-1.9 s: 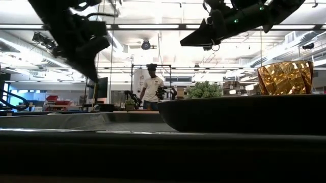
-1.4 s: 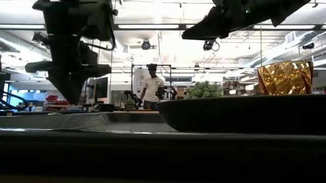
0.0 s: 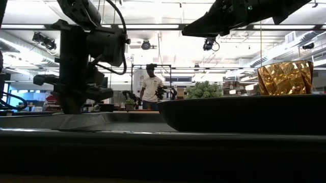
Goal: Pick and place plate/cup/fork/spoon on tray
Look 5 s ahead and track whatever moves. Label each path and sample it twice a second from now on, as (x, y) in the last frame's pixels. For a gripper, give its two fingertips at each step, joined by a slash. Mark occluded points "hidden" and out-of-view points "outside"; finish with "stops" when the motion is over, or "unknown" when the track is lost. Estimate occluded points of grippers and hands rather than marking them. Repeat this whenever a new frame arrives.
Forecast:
metal fork with reddish handle: hidden hidden (94, 115) (98, 107) (104, 98) (109, 88) (114, 79) (125, 81) (135, 110) (137, 125) (137, 127)
robot's left gripper: (72, 123)/(73, 124) (84, 122)/(85, 122) (95, 116)/(96, 116) (104, 104)/(105, 104) (117, 90)/(118, 90) (129, 83)/(130, 82) (128, 71)/(130, 70) (155, 67)/(158, 65) (140, 115)/(143, 114) (144, 127)/(146, 127) (139, 128)/(149, 126)
robot's right gripper: (184, 30)/(183, 32) (184, 30)/(183, 32) (184, 28)/(183, 31) (185, 25)/(183, 28) (184, 24)/(183, 27) (186, 28)/(184, 31) (203, 27)/(200, 30) (222, 18)/(216, 23) (221, 14)/(215, 18) (222, 9)/(216, 14) (222, 9)/(216, 14)

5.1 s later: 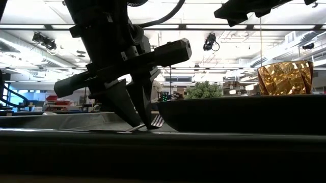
robot's left gripper: (138, 128)/(149, 126) (141, 130)/(148, 129) (142, 127)/(153, 125) (117, 108)/(128, 108) (108, 88)/(115, 89) (101, 88)/(106, 91) (91, 86)/(95, 90) (88, 84)/(92, 88) (64, 67)/(66, 72) (69, 47)/(70, 48) (69, 47)/(70, 48)
robot's right gripper: (222, 9)/(216, 14) (222, 6)/(216, 12) (222, 6)/(216, 12) (216, 10)/(210, 16) (195, 28)/(190, 33) (172, 64)/(170, 67) (170, 105)/(168, 105) (166, 105)/(164, 104) (166, 107)/(163, 105) (163, 112)/(159, 109) (160, 111)/(157, 108)

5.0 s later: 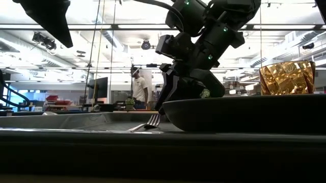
robot's left gripper: (69, 47)/(70, 48) (70, 47)/(70, 48) (72, 48)/(73, 49) (72, 48)/(73, 49) (72, 48)/(73, 49) (79, 52)/(80, 53) (47, 83)/(47, 83) (38, 112)/(48, 111) (54, 116)/(70, 113) (55, 124)/(71, 121) (54, 126)/(66, 125)
robot's right gripper: (160, 111)/(157, 108) (165, 105)/(161, 103) (160, 107)/(156, 104) (162, 109)/(157, 107) (158, 112)/(155, 109) (166, 101)/(163, 99) (179, 76)/(176, 75) (179, 80)/(176, 78) (171, 66)/(168, 66) (171, 61)/(167, 61) (170, 57)/(166, 58)

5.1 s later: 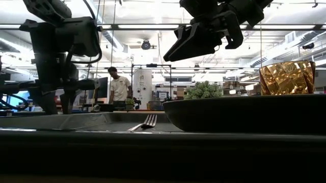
metal spoon with wooden handle: hidden hidden hidden hidden hidden hidden hidden hidden (75, 101) (106, 79) (106, 97)
robot's left gripper: (54, 126)/(65, 126) (60, 122)/(66, 123) (60, 122)/(63, 123) (57, 123)/(64, 123) (58, 123)/(64, 123) (59, 123)/(63, 123) (59, 123)/(63, 123) (61, 121)/(66, 121) (82, 103)/(86, 102) (115, 84)/(120, 82) (120, 105)/(127, 103)
robot's right gripper: (170, 57)/(166, 58) (170, 57)/(166, 58) (170, 57)/(166, 58) (170, 55)/(166, 56) (170, 53)/(166, 54) (170, 53)/(166, 54) (173, 50)/(168, 51) (177, 45)/(170, 47) (176, 43)/(169, 45) (180, 41)/(174, 42) (200, 35)/(190, 36)

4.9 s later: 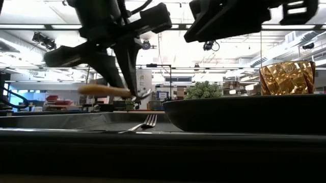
metal spoon with wooden handle: (114, 92) (75, 116) (87, 117) (92, 121) (97, 124) stops
robot's left gripper: (126, 97)/(133, 95) (92, 118)/(100, 117) (98, 120)/(106, 119) (97, 120)/(108, 118) (91, 105)/(106, 103) (101, 74)/(112, 70) (121, 50)/(127, 50) (142, 34)/(144, 37) (124, 23)/(124, 25) outside outside
robot's right gripper: (196, 39)/(187, 39) (210, 25)/(198, 28) (211, 22)/(198, 25) (211, 22)/(198, 25) (211, 22)/(198, 25) (214, 18)/(202, 21) (219, 18)/(213, 21) outside/(229, 3) outside outside outside

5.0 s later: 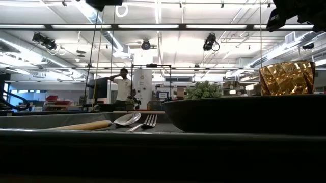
robot's left gripper: outside outside outside outside outside (54, 6)/(50, 2) stops

